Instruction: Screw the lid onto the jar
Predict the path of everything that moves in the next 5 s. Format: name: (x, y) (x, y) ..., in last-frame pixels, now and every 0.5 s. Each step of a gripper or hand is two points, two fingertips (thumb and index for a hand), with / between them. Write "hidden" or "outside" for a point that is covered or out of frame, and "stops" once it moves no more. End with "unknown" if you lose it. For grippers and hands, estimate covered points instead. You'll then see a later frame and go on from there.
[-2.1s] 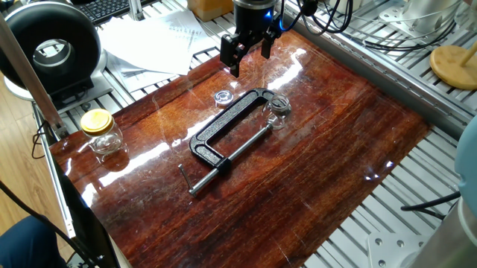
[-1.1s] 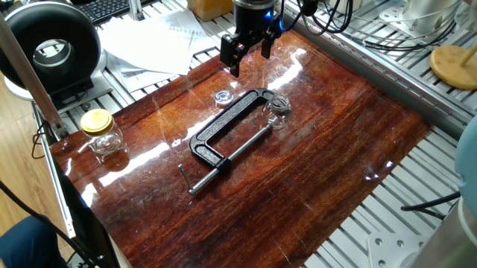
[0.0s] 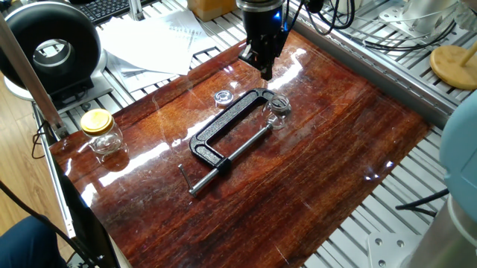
hand on the right: outside outside outside outside outside outside outside (62, 220)/(78, 205) (30, 199)/(39, 187) (54, 192)/(63, 182) (54, 204)/(62, 195)
gripper: (266, 78)/(267, 78) (249, 74)/(249, 74) (236, 75)/(236, 75) (233, 74)/(233, 74) (229, 73)/(230, 73) (228, 71)/(229, 71) (228, 67)/(228, 67) (228, 62)/(228, 62) (228, 71)/(228, 71) (230, 74)/(230, 74) (225, 80)/(231, 75)

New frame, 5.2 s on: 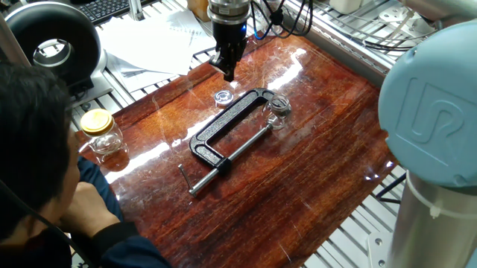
small silver lid: (224, 98) (224, 98) (224, 98) (224, 98) (224, 98) (224, 98) (224, 98) (225, 91) (228, 80) (238, 71) (248, 70)
gripper: (221, 84)/(234, 72) (217, 88)/(231, 74) (216, 92)/(228, 78) (213, 100)/(226, 86) (213, 104)/(226, 90) (214, 105)/(226, 91) (215, 104)/(225, 93) (221, 96)/(222, 96) (224, 81)/(224, 81) (235, 71)/(235, 71) (244, 71)/(244, 71)

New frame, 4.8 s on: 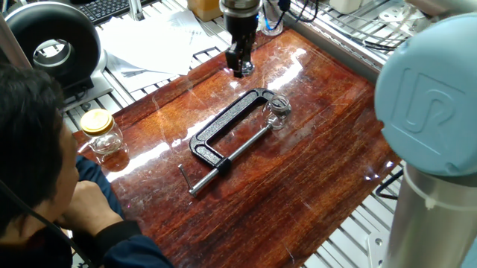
small silver lid: (244, 69) (253, 72) (265, 76) (269, 77) (267, 77) (266, 79) (272, 85) (278, 93) (280, 97) stops
gripper: (241, 70)/(241, 70) (250, 74)/(250, 74) (262, 79)/(262, 78) (266, 80)/(266, 80) (263, 79)/(263, 79) (261, 80)/(262, 80) (268, 88)/(269, 88) (275, 95)/(275, 95) (274, 101)/(274, 100) (275, 102)/(275, 102) (278, 100)/(278, 100)

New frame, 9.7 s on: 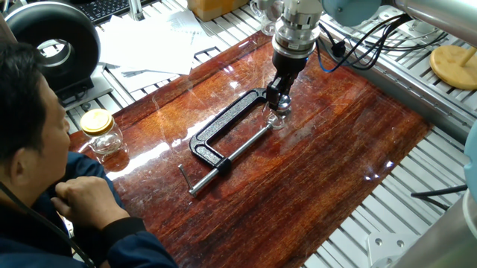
gripper: (278, 103)/(278, 102) (277, 102)/(277, 102) (278, 101)/(278, 101) (277, 102)/(278, 102) (274, 105)/(281, 98) (271, 107)/(280, 96) (271, 106)/(280, 94) (272, 106)/(281, 92) (270, 107)/(280, 93) (268, 109)/(279, 95) (271, 106)/(281, 92)

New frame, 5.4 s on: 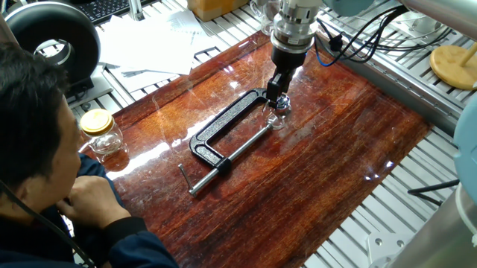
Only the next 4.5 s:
gripper: (271, 106)/(280, 92) (272, 98)/(274, 95) (265, 98)/(265, 98) (284, 102)/(282, 83) (296, 104)/(288, 86) (290, 105)/(278, 88) (286, 106)/(271, 90) (286, 106)/(269, 91) stops

